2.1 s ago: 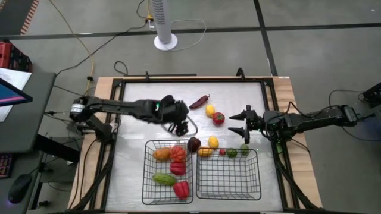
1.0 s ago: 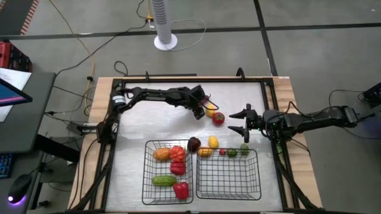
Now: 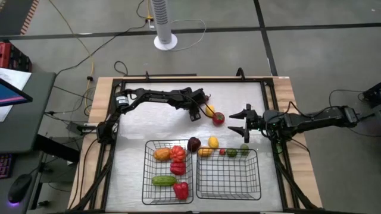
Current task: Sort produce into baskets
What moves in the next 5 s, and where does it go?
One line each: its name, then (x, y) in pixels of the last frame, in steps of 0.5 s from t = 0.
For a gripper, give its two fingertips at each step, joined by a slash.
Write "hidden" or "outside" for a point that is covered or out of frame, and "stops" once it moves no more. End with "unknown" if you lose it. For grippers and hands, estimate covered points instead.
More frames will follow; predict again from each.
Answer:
dark red chili pepper: (199, 102) (200, 100) (193, 120) (185, 140) (176, 158) (166, 166) (163, 169) stops
green cucumber: (164, 180) (164, 180) (164, 180) (164, 180) (164, 182) (163, 189) stops
robot's left gripper: (194, 103)/(196, 109) (193, 103)/(194, 105) (194, 110)/(195, 113) (172, 148)/(172, 152) (167, 154)/(169, 163) (173, 139)/(175, 150) (191, 137)/(191, 150) (187, 115)/(189, 128) (186, 112)/(188, 125) (181, 118)/(182, 132) (175, 111)/(177, 124)
robot's right gripper: (228, 127)/(229, 116) (228, 127)/(229, 116) (228, 127)/(229, 116) (228, 127)/(229, 116) (229, 131)/(229, 121) (239, 144)/(242, 135) (245, 145)/(252, 138) (245, 154)/(253, 148) (242, 156)/(250, 149) (243, 154)/(248, 148) (239, 142)/(243, 136)

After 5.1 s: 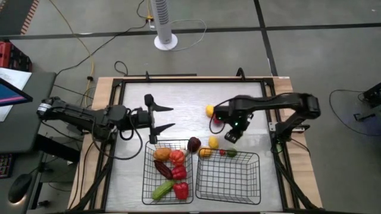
light green lime: hidden hidden (245, 180) (245, 184) (245, 187) (246, 190) stops
robot's left gripper: (174, 110)/(175, 123) (172, 107)/(175, 120) (172, 107)/(175, 120) (172, 107)/(175, 120) (172, 107)/(175, 120) (172, 108)/(175, 120) (172, 107)/(175, 119) (172, 107)/(175, 119) (172, 107)/(175, 119) (172, 103)/(175, 115) (170, 95)/(175, 106)
robot's right gripper: (237, 139)/(242, 133) (235, 166)/(238, 158) (239, 171)/(244, 159) (231, 140)/(239, 131) (230, 142)/(237, 132) (233, 148)/(239, 138) (233, 152)/(239, 142) (232, 151)/(239, 142) (230, 151)/(239, 144) (229, 153)/(239, 147) (230, 160)/(240, 154)

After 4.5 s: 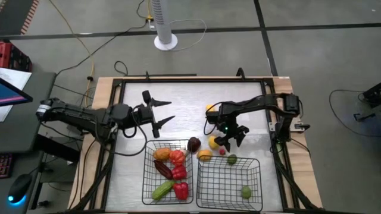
dark green lime: (232, 159) (233, 159) (233, 159) (234, 159) (236, 159) (237, 159) (239, 155) (237, 146) (237, 151) (239, 165) (236, 169)
robot's left gripper: (172, 103)/(175, 115) (170, 95)/(175, 106) stops
robot's right gripper: (229, 153)/(239, 147) (230, 160)/(240, 154) (230, 162)/(240, 156) (231, 161)/(240, 155) (233, 162)/(242, 156) (237, 163)/(244, 158) (238, 159)/(245, 154) (233, 147)/(239, 142) (236, 154)/(243, 148) (237, 170)/(244, 162) (235, 162)/(241, 152)

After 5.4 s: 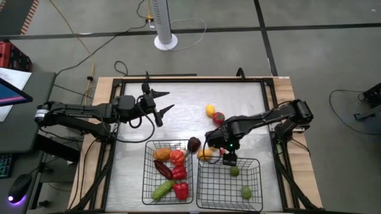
light green lime: (246, 192) (246, 189) (246, 185) (246, 182) stops
dark green lime: (235, 171) (234, 168) (234, 165) (234, 162) stops
red pomegranate: (218, 118) (218, 118) (218, 118) (218, 118) hidden hidden (231, 121) (227, 122) (224, 120) (219, 118) (214, 116)
wide black wire basket: (229, 183) (229, 180) (230, 177) (230, 174) stops
robot's right gripper: (229, 161)/(231, 149) (230, 163)/(230, 151) (231, 154)/(230, 142) (220, 146)/(221, 134) (209, 118)/(212, 106) (214, 119)/(218, 108) (216, 123)/(220, 111) (221, 122)/(226, 109) (221, 126)/(226, 114) (218, 127)/(223, 116) (214, 123)/(218, 114)

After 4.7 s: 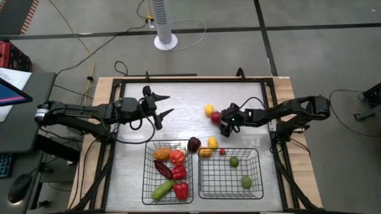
red pomegranate: (217, 118) (213, 115) (202, 123) (214, 130) (206, 127) (204, 122) (218, 124) (235, 130) hidden hidden (244, 129)
robot's right gripper: (216, 125)/(220, 115) (213, 122)/(216, 113) (209, 128)/(211, 117) (208, 126)/(210, 116) (209, 132)/(211, 119) (204, 132)/(206, 118) (202, 129)/(204, 115) (211, 129)/(214, 115) (232, 131)/(237, 118) (236, 128)/(245, 117) (245, 134)/(252, 122)

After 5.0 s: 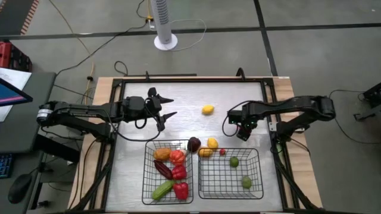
red pomegranate: (244, 129) (245, 129) (243, 124) (231, 133) (226, 147) (221, 160) (221, 160) (221, 160) (221, 160) (221, 160) (220, 168)
robot's left gripper: (174, 101)/(177, 112) (174, 101)/(177, 112) (174, 101)/(176, 112) (171, 105)/(173, 117) stops
robot's right gripper: (245, 134)/(252, 122) (243, 135)/(249, 123) (240, 130)/(245, 119) (227, 144)/(225, 131) (221, 160)/(219, 146) (220, 171)/(217, 158) stops

